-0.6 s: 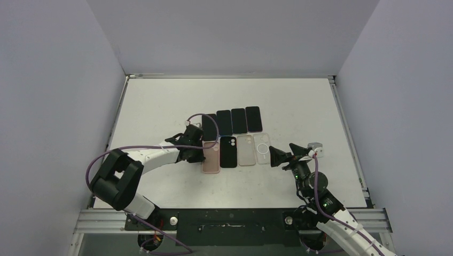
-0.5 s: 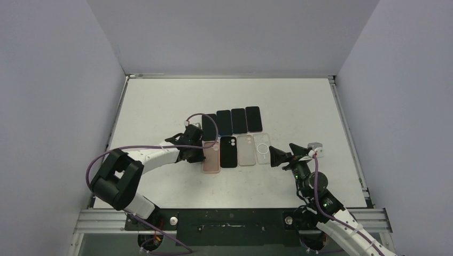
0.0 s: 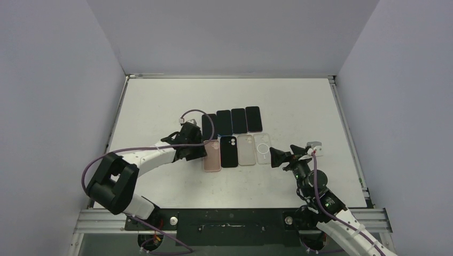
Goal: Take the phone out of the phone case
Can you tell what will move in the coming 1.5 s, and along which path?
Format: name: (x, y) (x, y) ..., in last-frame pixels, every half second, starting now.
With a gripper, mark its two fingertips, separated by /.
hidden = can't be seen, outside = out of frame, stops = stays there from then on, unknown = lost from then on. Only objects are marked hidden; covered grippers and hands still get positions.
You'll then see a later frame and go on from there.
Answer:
robot's left gripper: (198, 156)/(205, 154) (164, 132)/(185, 129) (130, 135)/(154, 132) unknown
robot's right gripper: (270, 148)/(290, 145) (291, 135)/(315, 138) (319, 139)/(342, 144) unknown

